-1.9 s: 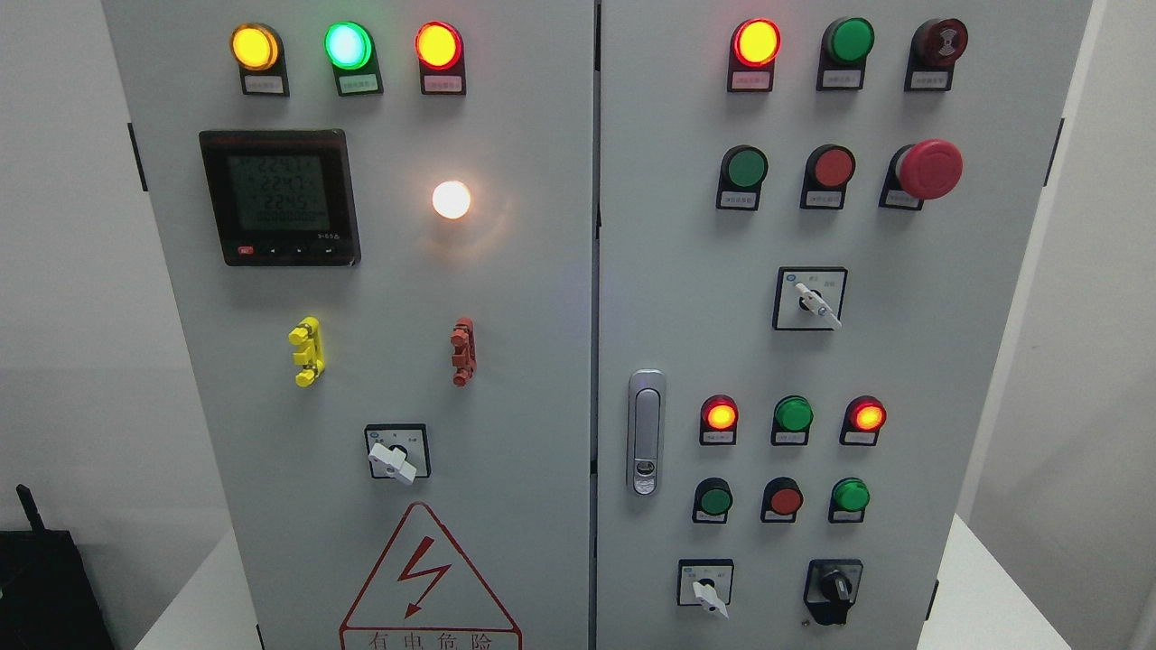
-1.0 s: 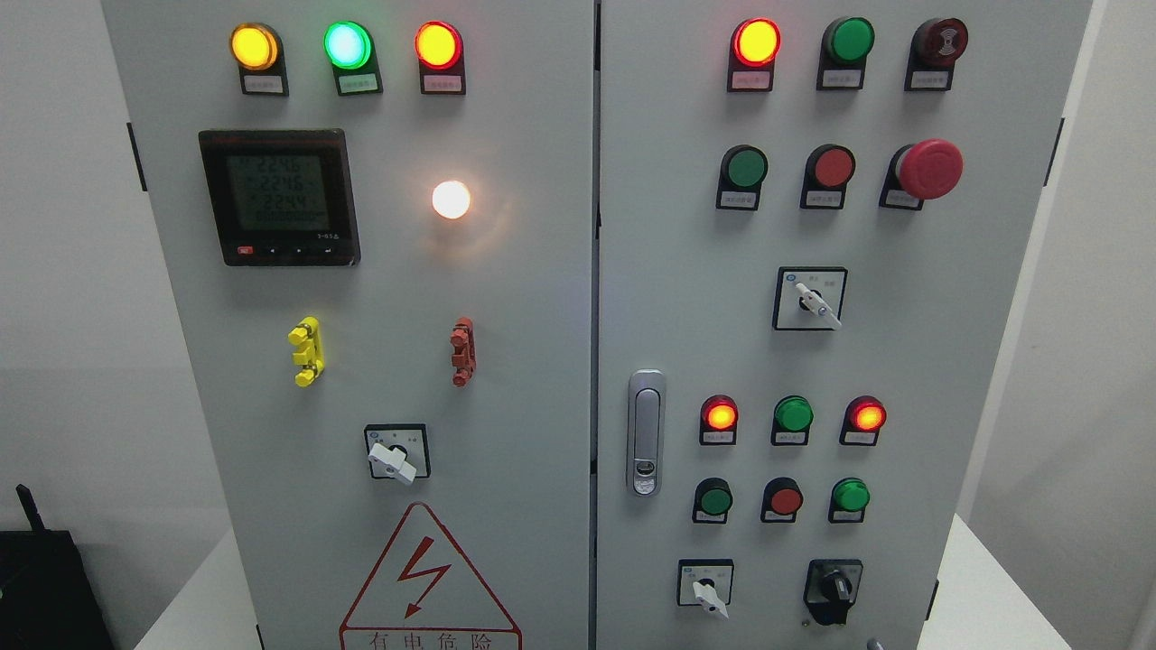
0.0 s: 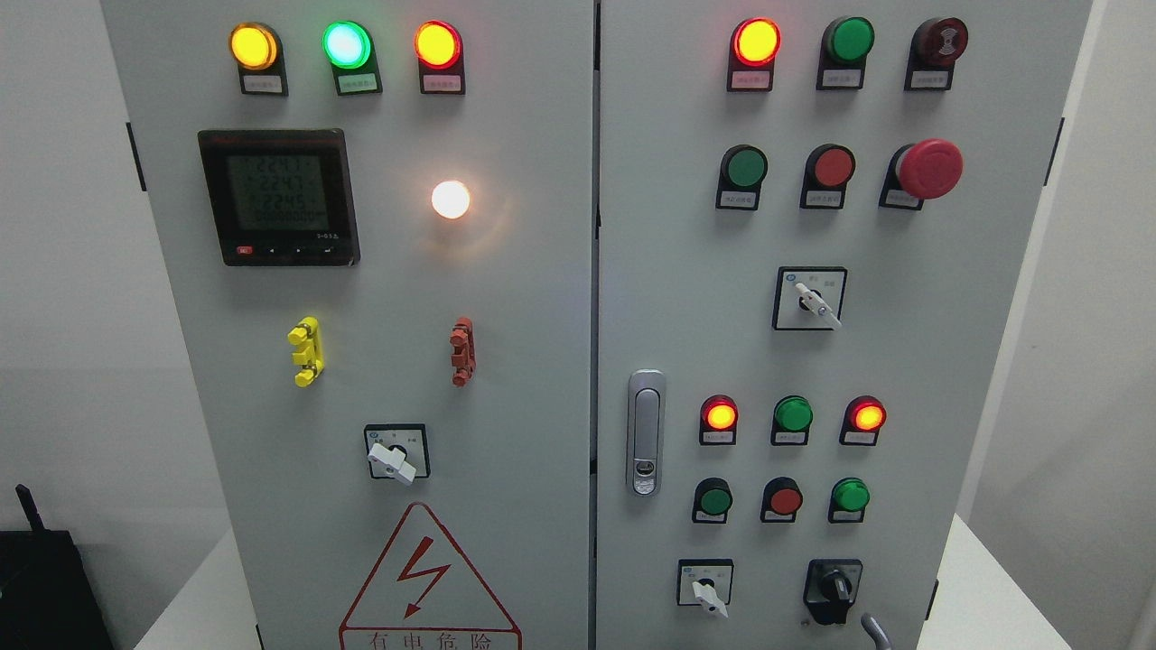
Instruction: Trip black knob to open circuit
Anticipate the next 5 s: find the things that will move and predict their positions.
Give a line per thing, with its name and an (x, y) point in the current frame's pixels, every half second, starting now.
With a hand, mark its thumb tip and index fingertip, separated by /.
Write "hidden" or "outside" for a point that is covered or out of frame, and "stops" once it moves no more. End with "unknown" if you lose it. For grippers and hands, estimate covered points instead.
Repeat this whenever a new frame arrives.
right robot hand: (853, 648)/(867, 619) (842, 648)/(854, 617) (836, 648)/(847, 616) (833, 648)/(844, 616) (831, 648)/(842, 616) stops

